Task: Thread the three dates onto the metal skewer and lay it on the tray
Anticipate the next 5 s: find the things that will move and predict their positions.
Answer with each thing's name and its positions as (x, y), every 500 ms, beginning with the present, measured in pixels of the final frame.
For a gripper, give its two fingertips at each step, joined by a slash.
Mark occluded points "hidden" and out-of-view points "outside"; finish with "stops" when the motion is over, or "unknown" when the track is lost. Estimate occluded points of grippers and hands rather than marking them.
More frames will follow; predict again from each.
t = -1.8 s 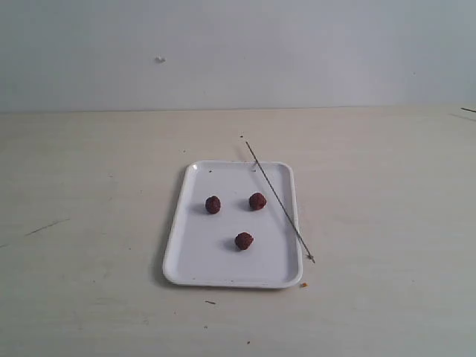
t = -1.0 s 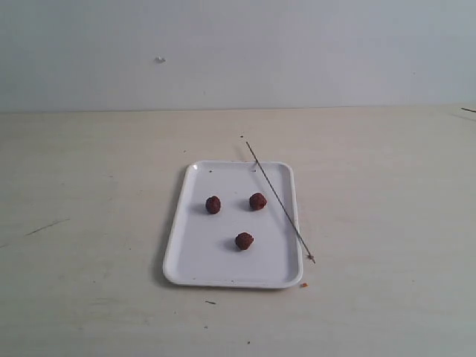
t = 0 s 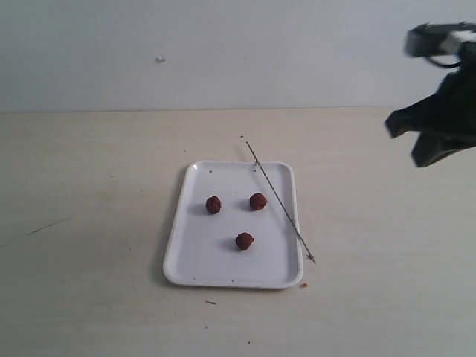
thin metal skewer: (280, 202) (280, 202) (280, 202) (280, 203) (277, 205) (306, 168) (331, 101) (350, 127) (373, 134) (371, 132) (363, 134)
robot's left gripper: outside outside outside outside outside outside outside outside outside outside (62, 100)/(63, 100)
robot's right gripper: (412, 162)/(413, 162) (282, 194)/(288, 191) (275, 201)/(292, 192) (272, 219)/(288, 210) (277, 217)/(279, 216) (306, 186)/(308, 186) (340, 99)/(342, 98) (353, 155)/(354, 154) (387, 152)/(389, 151) (379, 150)/(380, 149) (369, 152)/(371, 151)

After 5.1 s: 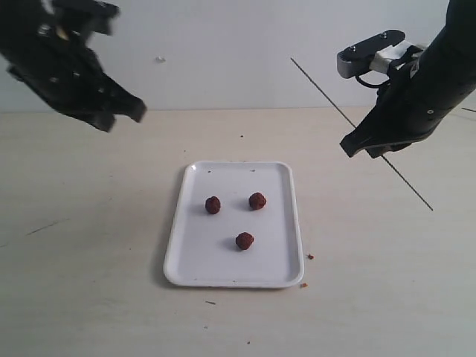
thin metal skewer: (361, 134) (360, 134) (353, 135) (353, 135) (351, 132) (350, 129) (347, 127) (345, 127) (345, 127) (344, 135) (336, 159)
robot's left gripper: (106, 125)/(109, 126) (185, 175)/(214, 191) (203, 182)/(232, 195) (202, 197)/(230, 210) (204, 206)/(222, 215) (204, 207)/(221, 215) (204, 209)/(220, 217) (203, 210)/(219, 218) (204, 211)/(217, 218) (208, 194)/(223, 200) (183, 123)/(195, 117)
robot's right gripper: (369, 152)/(371, 151) (368, 152)/(369, 151) (360, 153)/(361, 152) (359, 153)/(361, 152) (358, 151)/(360, 150) (358, 148)/(359, 148) (354, 147)/(355, 147) (352, 147)/(353, 147) (351, 147)/(352, 147) (351, 148)/(352, 147) (352, 177)/(353, 176)

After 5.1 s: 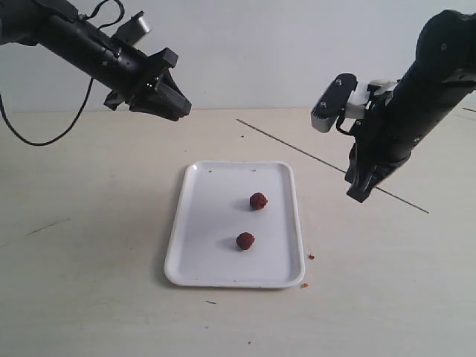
thin metal skewer: (332, 166) (300, 158) (289, 158) (286, 150) (284, 148) (283, 148) (281, 148) (274, 142) (271, 139) (271, 141) (275, 136)
dark red date: hidden hidden (186, 96) (188, 100) (190, 98) (193, 98) (207, 105) (231, 112) (236, 113) (231, 112) (241, 110)
robot's left gripper: (180, 118)/(192, 111) (186, 121)/(198, 113) (186, 104)/(198, 94) (188, 112)/(199, 101) (191, 107)/(202, 95) (196, 107)/(207, 95) (209, 114)/(220, 103) (233, 122)/(245, 112) (239, 123)/(251, 113) (231, 129)/(258, 108) (213, 108)/(238, 87)
robot's right gripper: (349, 181)/(350, 180) (324, 172)/(324, 171) (315, 177)/(315, 176) (311, 169)/(311, 168) (310, 169)/(310, 168) (310, 170)/(310, 169) (305, 169)/(306, 168) (299, 167)/(299, 166) (295, 165)/(295, 163) (293, 164)/(294, 163) (292, 158)/(293, 157)

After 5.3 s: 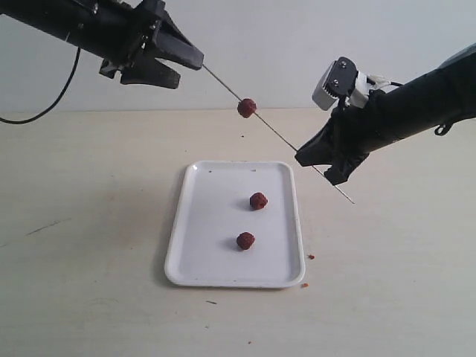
thin metal skewer: (277, 133) (296, 132) (315, 132) (318, 132) (318, 132) (318, 132) (318, 132) (318, 132) (318, 132) (315, 137) (298, 147)
dark red date: (247, 108) (268, 103) (290, 98) (294, 97) (294, 97) (294, 97) (294, 97) (294, 97) (294, 97) (289, 102) (271, 109)
robot's left gripper: (181, 84)/(206, 65) (195, 130)/(220, 138) (235, 205)/(261, 231) (231, 217)/(259, 242) (229, 227)/(259, 252) (230, 233)/(254, 253) (236, 237)/(253, 251) (237, 239)/(251, 250) (235, 228)/(249, 238) (244, 153)/(261, 153) (218, 75)/(228, 61)
robot's right gripper: (298, 159)/(298, 158) (312, 150)/(313, 150) (325, 153)/(326, 153) (325, 153)/(326, 153) (325, 153)/(326, 153) (325, 153)/(326, 153) (325, 153)/(326, 153) (325, 153)/(326, 153) (325, 153)/(326, 153) (322, 157)/(322, 157) (299, 167)/(300, 166)

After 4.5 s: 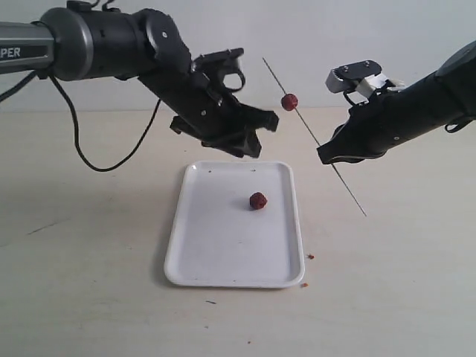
thin metal skewer: (315, 137) (298, 147) (285, 153) (281, 149) (281, 139) (282, 130) (284, 128) (299, 125) (338, 130) (347, 132) (343, 135)
dark red date: (289, 102) (271, 109) (257, 113) (254, 109) (260, 102) (269, 104) (273, 106) (289, 104) (327, 109) (336, 111) (332, 114)
dark red date: hidden hidden (214, 55) (229, 60) (247, 75) (263, 93) (267, 94) (282, 91) (321, 97) (330, 99) (326, 102)
robot's left gripper: (244, 153)/(261, 153) (218, 75)/(228, 61) (210, 61)/(219, 47) (227, 66)/(237, 52) (252, 81)/(264, 69) (264, 97)/(277, 87) (257, 107)/(287, 86) (247, 119)/(279, 106) (227, 155)/(259, 164) (247, 143)/(265, 177) (235, 184)/(271, 189)
robot's right gripper: (322, 157)/(322, 157) (299, 167)/(300, 166) (290, 176)/(291, 175) (287, 170)/(287, 170) (286, 161)/(287, 161) (287, 153)/(288, 153) (288, 150)/(289, 150) (299, 148)/(300, 148) (346, 151)/(347, 151) (347, 151)/(348, 152) (344, 154)/(345, 154)

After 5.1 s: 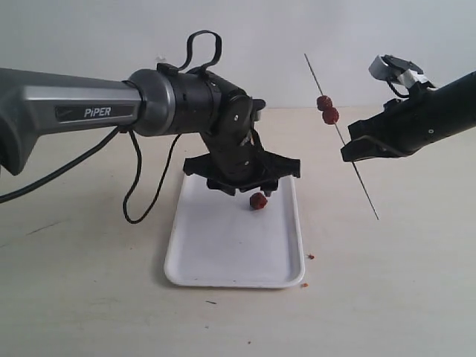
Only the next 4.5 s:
thin metal skewer: (341, 136) (338, 139) (338, 139) (338, 139) (338, 139) (338, 139) (336, 146) (329, 172) (304, 206) (292, 217)
dark red date: (330, 115) (327, 118) (326, 118) (326, 118) (326, 118) (326, 118) (323, 125) (313, 149) (285, 181) (273, 193)
dark red date: (324, 103) (320, 106) (320, 106) (319, 106) (319, 106) (319, 106) (316, 113) (305, 136) (276, 168) (263, 179)
dark red date: (257, 201) (257, 201) (257, 201) (258, 201) (260, 201) (261, 200) (255, 189) (230, 144) (218, 124) (217, 122)
robot's left gripper: (235, 191)/(271, 192) (244, 201)/(280, 191) (246, 204)/(281, 189) (248, 209)/(281, 192) (253, 209)/(277, 195) (256, 208)/(275, 198) (260, 201)/(272, 195) (235, 152)/(246, 145) (209, 126)/(224, 116) (210, 125)/(225, 116)
robot's right gripper: (342, 156)/(343, 156) (339, 158)/(340, 158) (339, 158)/(340, 158) (339, 159)/(340, 159) (339, 159)/(340, 159) (339, 159)/(340, 159) (339, 159)/(340, 159) (332, 178)/(333, 178) (315, 225)/(315, 225) (291, 237)/(292, 237)

